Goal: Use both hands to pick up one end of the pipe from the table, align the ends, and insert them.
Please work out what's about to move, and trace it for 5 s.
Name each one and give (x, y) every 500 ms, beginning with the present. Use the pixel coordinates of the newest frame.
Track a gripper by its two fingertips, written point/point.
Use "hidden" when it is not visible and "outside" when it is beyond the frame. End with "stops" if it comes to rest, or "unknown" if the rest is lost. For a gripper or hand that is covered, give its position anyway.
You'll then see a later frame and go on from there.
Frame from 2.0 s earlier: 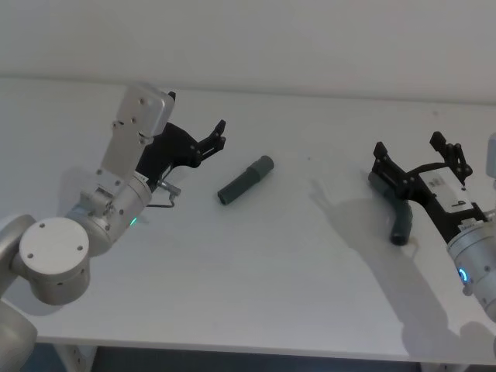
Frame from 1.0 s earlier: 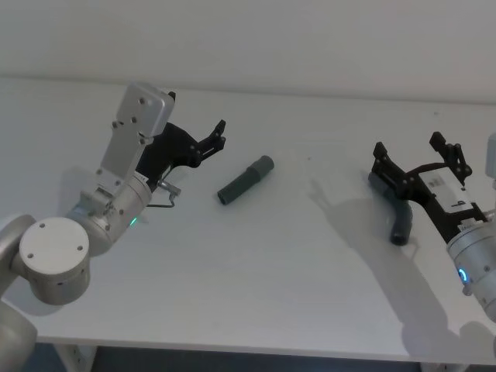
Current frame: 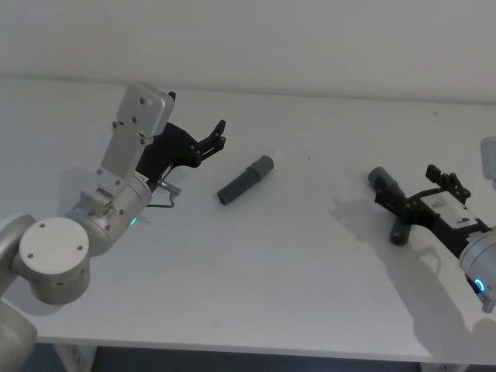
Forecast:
curved gray corrugated hose: (395, 204) (395, 204) (395, 204) (395, 204) (395, 204) (386, 203) stops
robot's left gripper: (175, 95)/(222, 124) (175, 96)/(222, 124) (175, 95)/(222, 124) (175, 96)/(222, 124) (175, 96)/(222, 124) (175, 95)/(222, 124) (191, 102)/(236, 132) (208, 118)/(250, 145) (220, 131)/(258, 161) (226, 131)/(259, 165) (232, 139)/(263, 174)
robot's right gripper: (378, 178)/(428, 166) (376, 192)/(423, 181) (373, 200)/(418, 190) (368, 203)/(412, 194) (372, 202)/(404, 194) (382, 200)/(395, 198) stops

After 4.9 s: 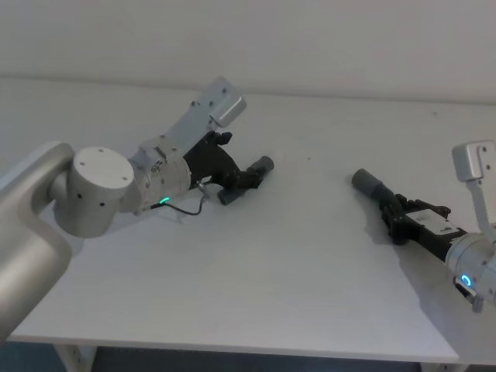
gray hose with white connector: (250, 177) (250, 177) (250, 177) (249, 177) (249, 175) (249, 171) (251, 139) (256, 101) (263, 94) (269, 98) (262, 112)
curved gray corrugated hose: (385, 203) (385, 203) (385, 203) (385, 203) (385, 202) (384, 199) (381, 167) (375, 137) (367, 136) (361, 142) (363, 148)
robot's left gripper: (231, 137)/(262, 172) (233, 146)/(264, 181) (236, 152)/(265, 183) (245, 161)/(263, 179) (249, 165)/(260, 176) (249, 163)/(260, 174) (250, 131)/(261, 143) (257, 85)/(268, 100) (264, 77)/(273, 93) (270, 88)/(276, 106) (263, 101)/(266, 120)
robot's right gripper: (383, 201)/(394, 198) (383, 201)/(394, 198) (383, 201)/(394, 198) (383, 201)/(394, 198) (383, 201)/(394, 198) (383, 199)/(394, 197) (380, 166)/(392, 163) (375, 135)/(386, 129) (368, 133)/(377, 124) (362, 144)/(369, 132) (366, 152)/(372, 139)

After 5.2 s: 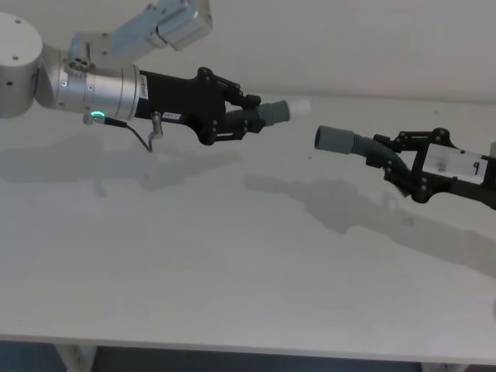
gray hose with white connector: (258, 117) (255, 130) (255, 143) (259, 143) (261, 144) (259, 149) (257, 149) (254, 146) (254, 146) (255, 146) (257, 143)
curved gray corrugated hose: (365, 150) (365, 151) (363, 150) (364, 149) (361, 152) (357, 156) (355, 157) (354, 157) (352, 155) (350, 151) (348, 150)
robot's left gripper: (259, 105)/(262, 124) (257, 119)/(259, 138) (257, 131)/(259, 150) (262, 133)/(264, 151) (264, 132)/(265, 150) (262, 139)/(263, 157) (259, 139)/(260, 157) (256, 135)/(258, 153) (255, 135)/(257, 153) (257, 136)/(259, 154) (259, 132)/(261, 150)
robot's right gripper: (368, 154)/(373, 141) (366, 155)/(372, 142) (365, 154)/(370, 142) (365, 152)/(371, 140) (362, 155)/(368, 143) (357, 158)/(363, 145) (355, 159)/(360, 147) (354, 160)/(359, 148) (353, 157)/(358, 146) (352, 151)/(357, 140) (349, 150)/(354, 138)

